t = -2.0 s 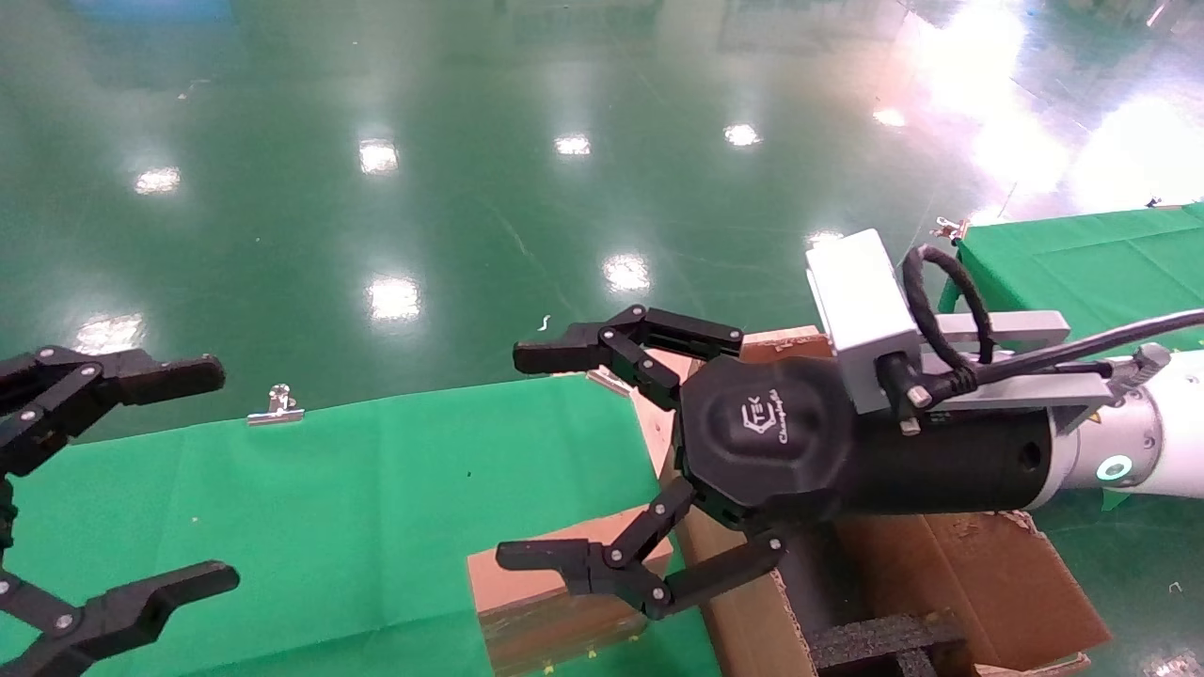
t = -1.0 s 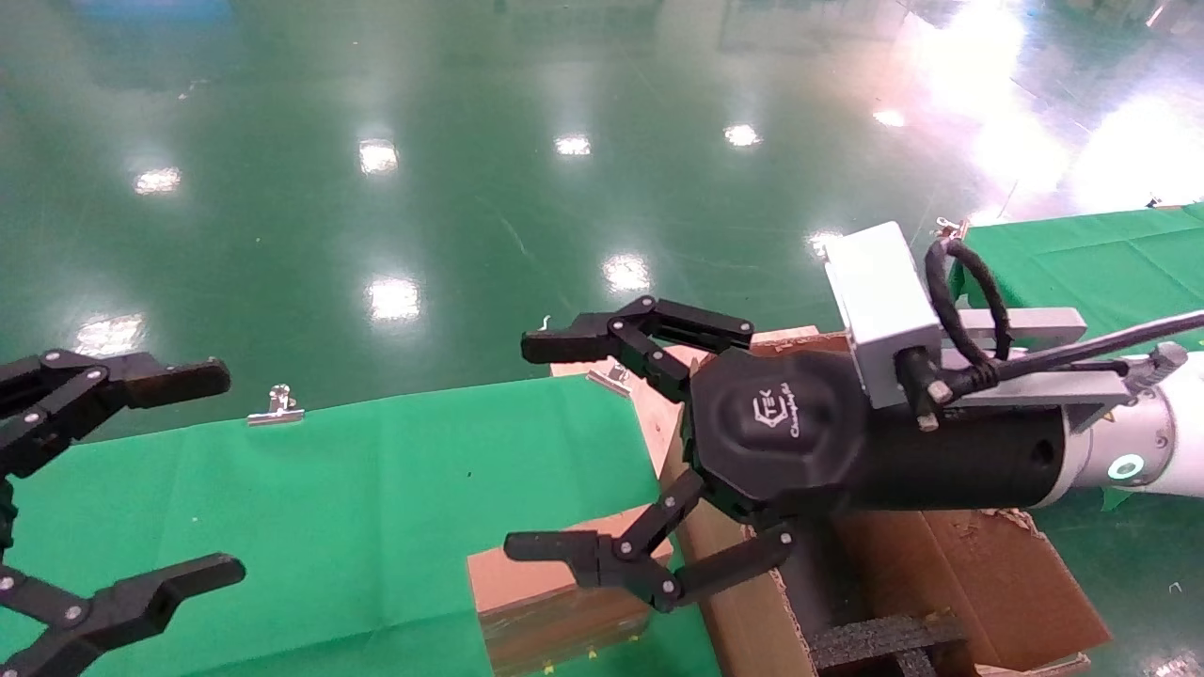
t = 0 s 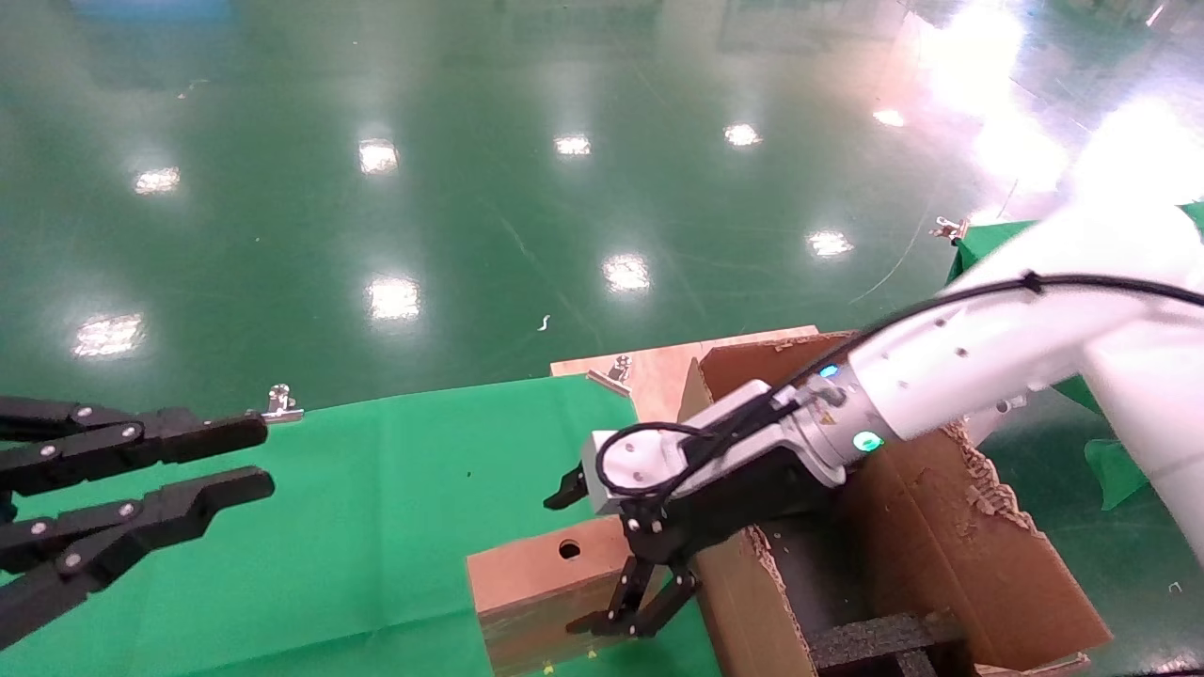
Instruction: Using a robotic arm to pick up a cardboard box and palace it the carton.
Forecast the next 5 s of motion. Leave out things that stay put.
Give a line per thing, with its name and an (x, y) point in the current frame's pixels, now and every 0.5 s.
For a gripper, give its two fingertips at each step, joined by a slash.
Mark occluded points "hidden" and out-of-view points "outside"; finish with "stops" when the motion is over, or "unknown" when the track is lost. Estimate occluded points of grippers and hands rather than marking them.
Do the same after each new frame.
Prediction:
small brown cardboard box: (566, 598) (566, 598) (566, 598) (566, 599) (563, 577) (580, 474) (707, 456) (834, 438) (934, 427) (932, 444) (918, 500)
robot's left gripper: (124, 516)/(118, 452) (127, 490)/(126, 474) (127, 490)/(125, 473) (123, 516)/(118, 452) (103, 564)/(93, 421) (83, 593)/(73, 407) stops
robot's right gripper: (576, 619)/(556, 521) (599, 606)/(563, 522) (608, 611)/(568, 532) (599, 608)/(567, 542) (581, 578)/(566, 543) (581, 420)/(574, 399) (656, 313)/(650, 290) (833, 334)/(830, 312) (949, 412)/(948, 392) (952, 432)/(951, 413) (937, 459)/(942, 443)

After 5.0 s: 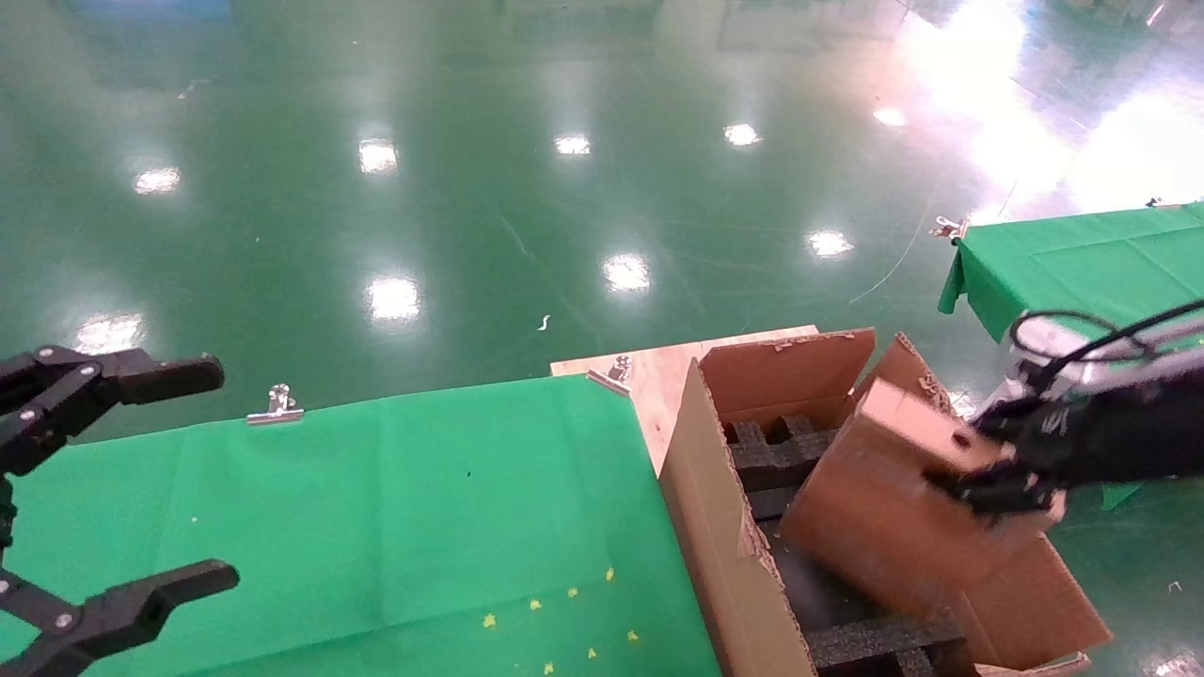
small brown cardboard box: (918, 500) (944, 474) (988, 493) (997, 483) (965, 493) (939, 510) (920, 526) (908, 535) (901, 540) (896, 543) (876, 552)
robot's right gripper: (937, 459)/(942, 443) (954, 454)/(967, 445) (1004, 467)/(1021, 462) (1010, 458)/(1026, 456) (976, 465)/(991, 462) (949, 485)/(962, 482) (923, 511)/(934, 507) (899, 529)/(910, 525) (892, 540)/(901, 537) (889, 529)/(905, 523) (870, 483)/(908, 472)

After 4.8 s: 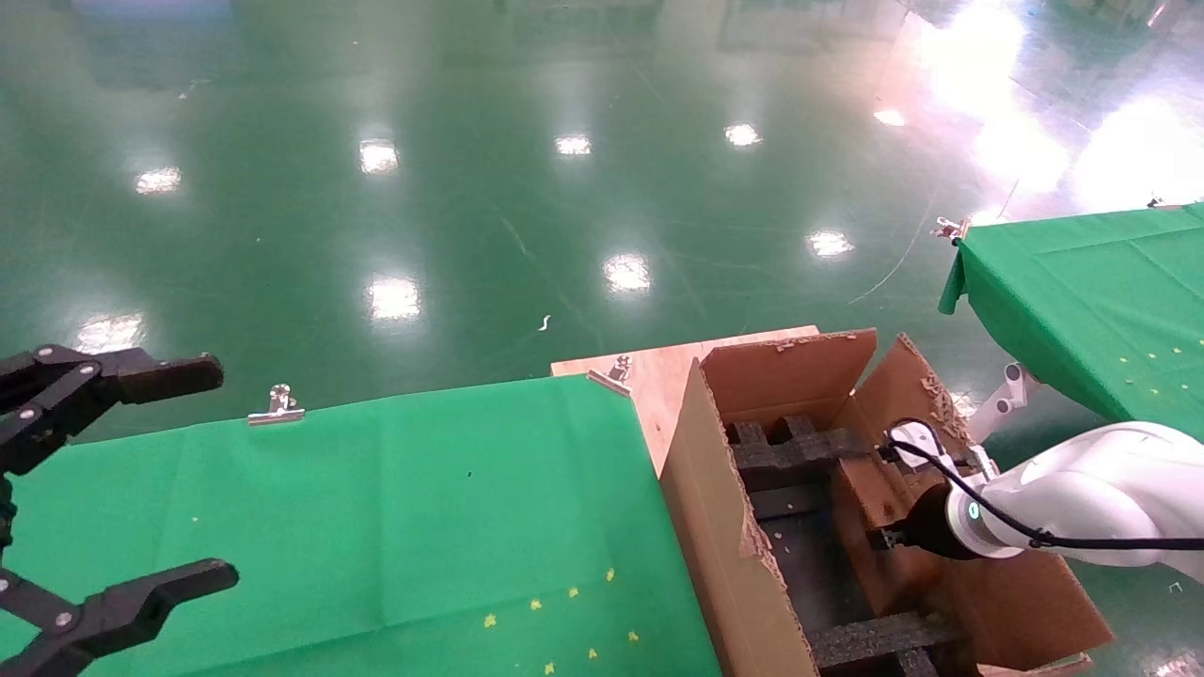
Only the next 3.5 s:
robot's right gripper: (886, 515)/(913, 506) (815, 387)/(865, 369) (738, 233)/(801, 206) (725, 221)/(789, 195) (672, 296)/(728, 264) (593, 377)/(640, 329) (517, 454)/(550, 369) (505, 542)/(511, 384)

